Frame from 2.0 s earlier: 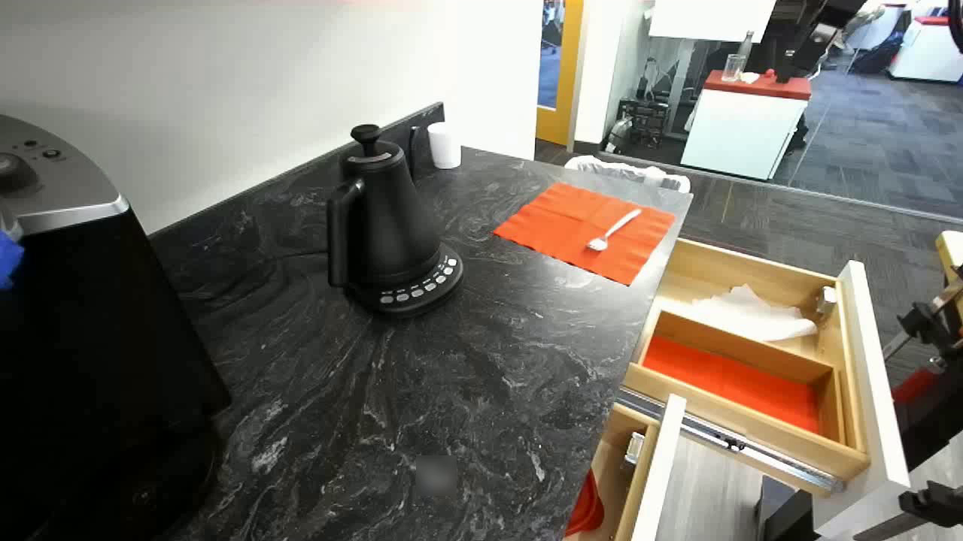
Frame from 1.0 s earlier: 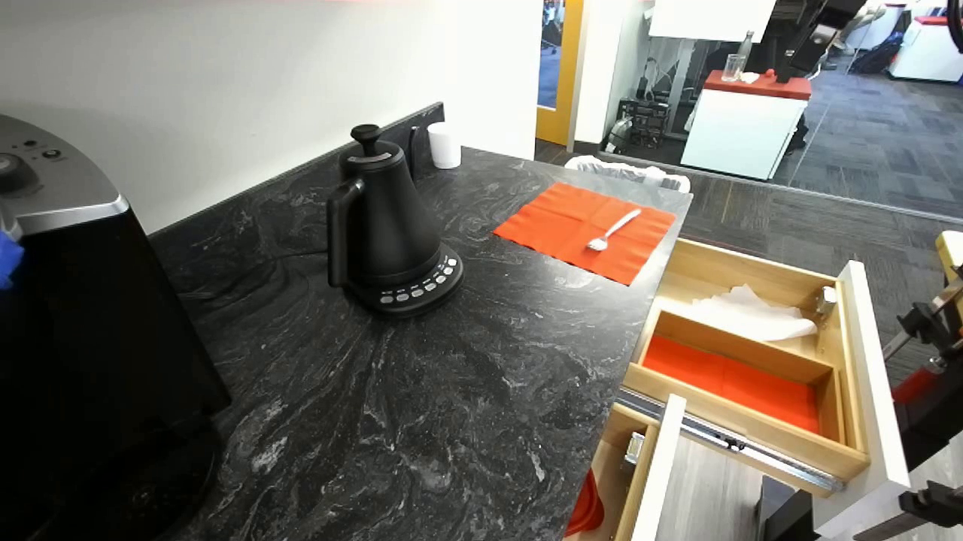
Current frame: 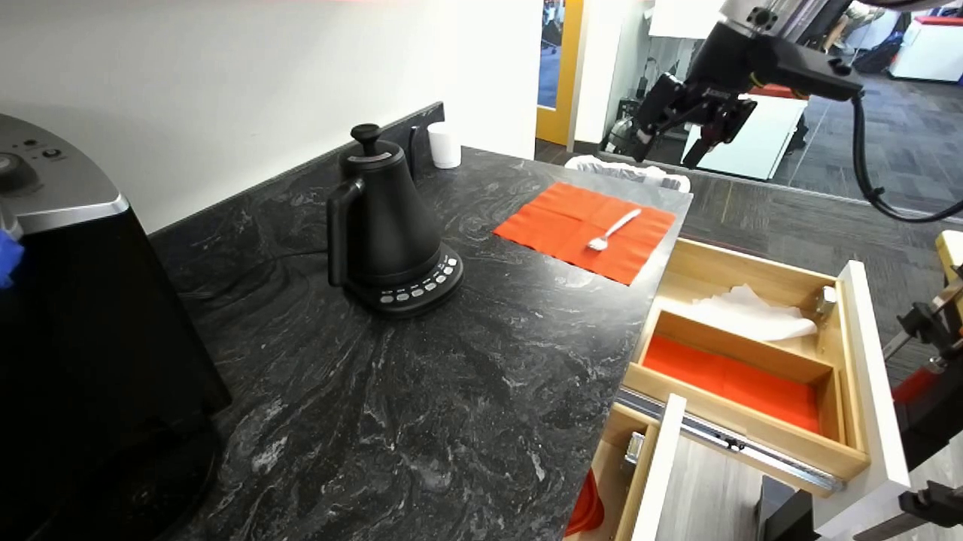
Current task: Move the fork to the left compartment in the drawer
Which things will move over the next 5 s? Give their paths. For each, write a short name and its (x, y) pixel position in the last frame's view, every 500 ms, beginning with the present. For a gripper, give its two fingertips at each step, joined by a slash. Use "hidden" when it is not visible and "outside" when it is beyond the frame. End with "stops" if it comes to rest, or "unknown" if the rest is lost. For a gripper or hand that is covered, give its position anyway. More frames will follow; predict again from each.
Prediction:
gripper: (686, 165)/(640, 159) (656, 170)/(605, 157) (631, 182)/(584, 162) (645, 218)/(602, 197) (648, 236)/(605, 214) (650, 233)/(606, 211) (646, 221)/(604, 198) (647, 219)/(604, 198) (650, 215)/(607, 195) (644, 217)/(601, 197) (610, 239)/(568, 219)

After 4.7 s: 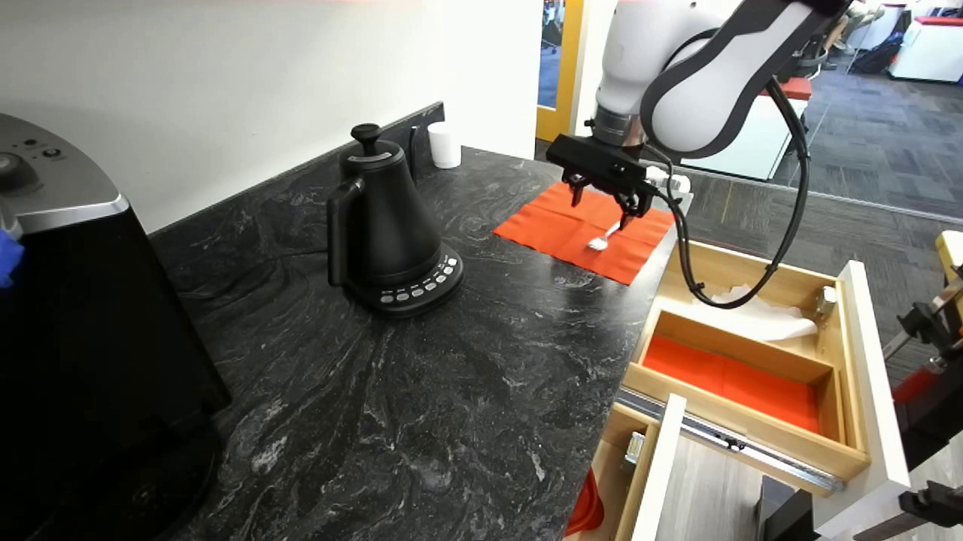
white plastic fork: (614, 230) (622, 231) (627, 231) (630, 230) (630, 230) (631, 230) (636, 232) (635, 227) (632, 210) (629, 193) (628, 196)
orange napkin: (585, 231) (594, 233) (599, 232) (603, 231) (603, 231) (604, 232) (609, 234) (615, 232) (615, 223) stops
gripper: (621, 226)/(578, 205) (619, 240)/(578, 221) (628, 238)/(587, 219) (625, 225)/(583, 204) (643, 233)/(601, 215) (648, 240)/(609, 225) (636, 239)/(618, 232) (628, 235)/(625, 234) (624, 226)/(622, 225) (622, 190)/(619, 188) (630, 198)/(627, 196)

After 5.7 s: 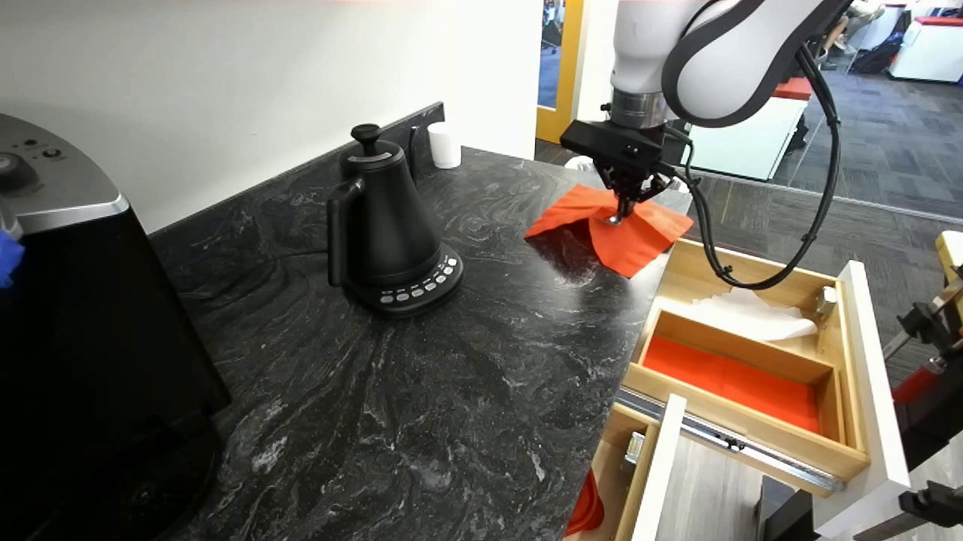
gripper: (626, 213)/(623, 211) (627, 219)/(623, 217) (639, 220)/(614, 208) (649, 225)/(607, 205) (636, 227)/(608, 213) (625, 224)/(617, 220) (611, 210)/(608, 208) (614, 197)/(611, 195) (634, 213)/(632, 211) (644, 222)/(642, 220) (648, 220)/(647, 218)

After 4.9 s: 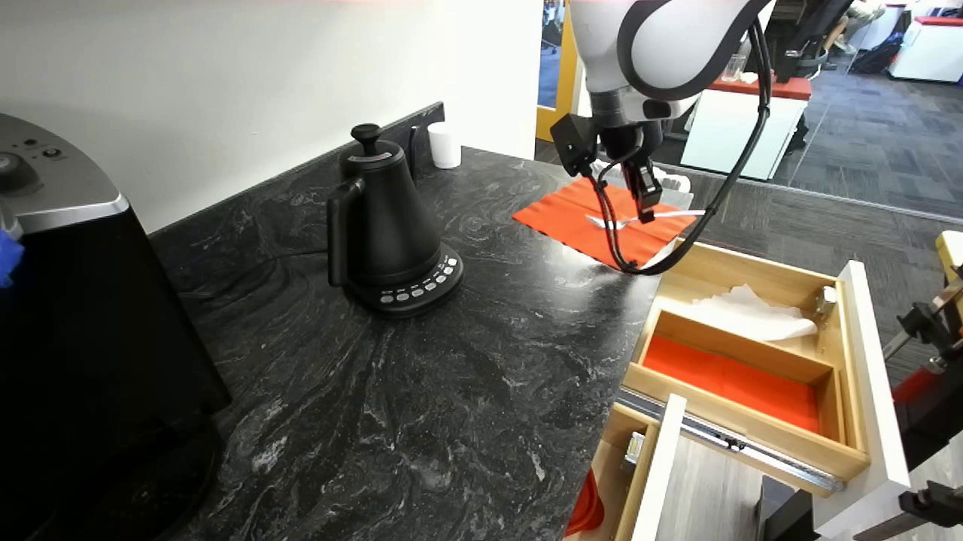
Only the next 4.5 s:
white plastic fork: (643, 218) (648, 221) (657, 226) (686, 230) (732, 250) (762, 284) (773, 313) (759, 313) (728, 362) (724, 370)
gripper: (647, 220)/(645, 218) (649, 223)/(649, 221) (652, 227)/(651, 225) (685, 232)/(684, 229) (736, 248)/(734, 245) (771, 292)/(769, 289) (774, 318)/(774, 314) (764, 315)/(765, 311) (736, 320)/(737, 303) (729, 328)/(733, 289)

